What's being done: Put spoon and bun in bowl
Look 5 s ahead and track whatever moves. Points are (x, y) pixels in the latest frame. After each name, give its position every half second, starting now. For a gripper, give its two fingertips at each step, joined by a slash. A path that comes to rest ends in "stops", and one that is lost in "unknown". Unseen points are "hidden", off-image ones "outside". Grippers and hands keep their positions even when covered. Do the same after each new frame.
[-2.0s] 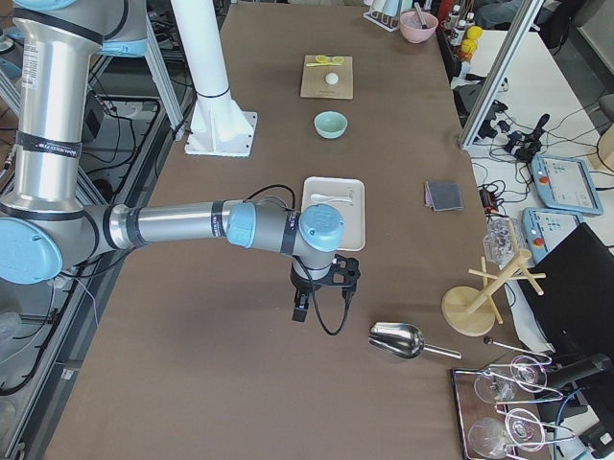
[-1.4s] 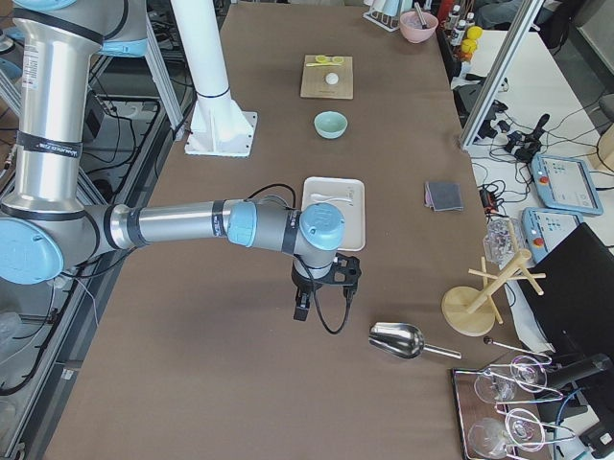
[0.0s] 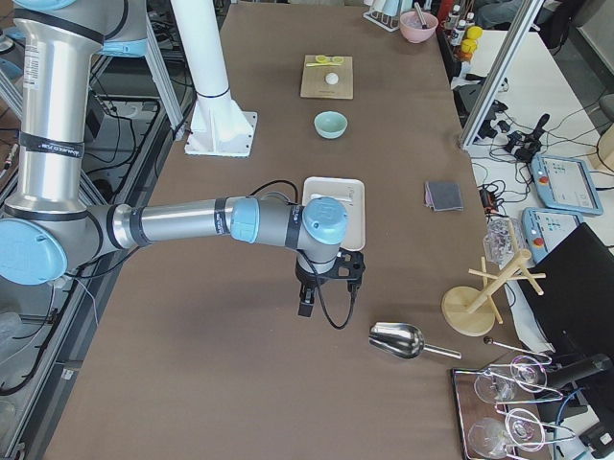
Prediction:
left gripper: (304, 316)/(305, 310) (325, 288)/(325, 282) (346, 260)/(346, 253) (350, 239)/(350, 233) (348, 221)/(348, 216) (346, 204)/(346, 199) (345, 203)/(345, 198) (344, 206)/(344, 201) stops
right gripper: outside outside (358, 12)/(361, 11) (356, 24)/(359, 21) (352, 42)/(357, 36) (349, 59)/(355, 52) (348, 63)/(355, 55) stops

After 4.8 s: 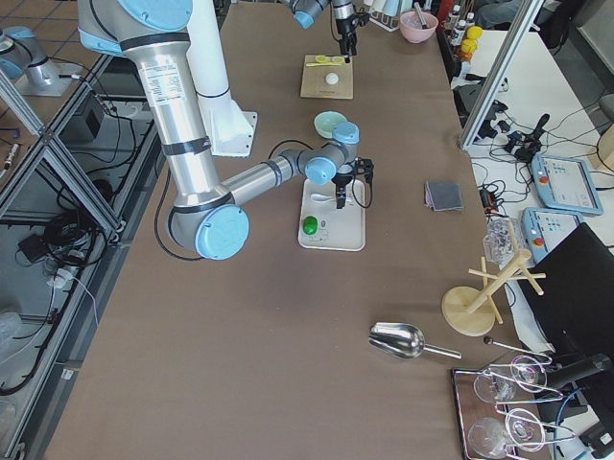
white spoon: (330, 198) (330, 195) (330, 192) (330, 174) (331, 153) (331, 140) (332, 127) (332, 119) (334, 120) (340, 126) hidden
left gripper: (341, 209)/(341, 204) (340, 203)/(340, 199) (340, 196)/(340, 193) (340, 178)/(340, 175) (340, 157)/(340, 154) (340, 144)/(340, 141) (340, 131)/(340, 128) (340, 122)/(340, 119) (340, 122)/(340, 118) (343, 128)/(343, 123) (347, 145)/(347, 139)
right gripper: (346, 63)/(353, 57) (346, 64)/(353, 57) (346, 64)/(352, 57) (337, 70)/(344, 63) (328, 76)/(336, 71) (329, 75)/(336, 69) (329, 74)/(336, 68) (329, 72)/(336, 66) (330, 71)/(336, 66) (330, 77)/(337, 72) (328, 89)/(334, 84)

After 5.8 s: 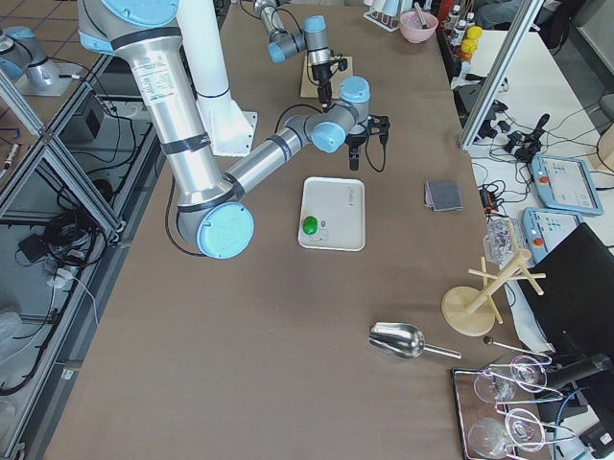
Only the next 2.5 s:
white bun: (326, 106) (325, 114) (325, 121) stops
left gripper: (354, 171)/(354, 165) (356, 209)/(355, 204) (358, 248)/(357, 242) (357, 277)/(356, 271) (351, 292)/(351, 286) (346, 306)/(346, 301)
right gripper: (324, 107)/(329, 103) (338, 81)/(342, 77) (352, 54)/(356, 51) (361, 38)/(364, 35) outside outside

